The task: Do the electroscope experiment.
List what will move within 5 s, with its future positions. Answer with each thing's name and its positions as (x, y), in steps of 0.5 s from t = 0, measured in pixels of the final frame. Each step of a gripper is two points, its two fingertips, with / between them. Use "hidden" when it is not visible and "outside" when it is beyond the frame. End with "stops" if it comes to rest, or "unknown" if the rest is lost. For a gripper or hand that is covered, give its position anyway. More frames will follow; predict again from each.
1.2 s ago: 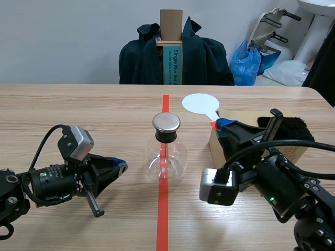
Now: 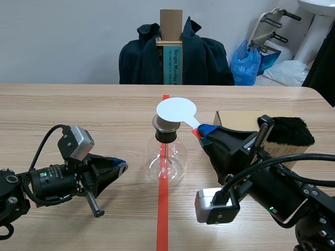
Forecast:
white round paddle with red-taped handle: (180, 115) (179, 116) (202, 107) (201, 108) (189, 114) (171, 123) (178, 116) (214, 96) (241, 121) (243, 131) (244, 133)
robot's right gripper: (201, 131)/(201, 130) (200, 131)/(201, 131) (219, 121)/(219, 121) (234, 117)/(234, 117) (205, 130)/(205, 130) (194, 138)/(194, 138) (195, 137)/(195, 137) (229, 112)/(229, 112) (255, 135)/(255, 134) (254, 145)/(254, 144) (256, 150)/(256, 149)

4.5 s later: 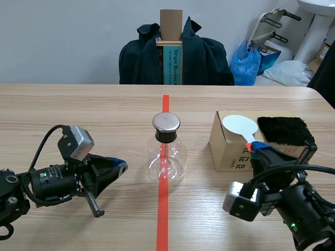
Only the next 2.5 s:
robot's left gripper: (125, 165)/(125, 165) (123, 171)/(123, 171) (57, 149)/(73, 184) (46, 145)/(74, 194) (43, 142)/(69, 194) (44, 143)/(69, 196)
robot's right gripper: (254, 145)/(254, 144) (256, 150)/(256, 149) (251, 158)/(272, 127) (287, 165)/outside (323, 92)/outside (255, 119)/(297, 80)

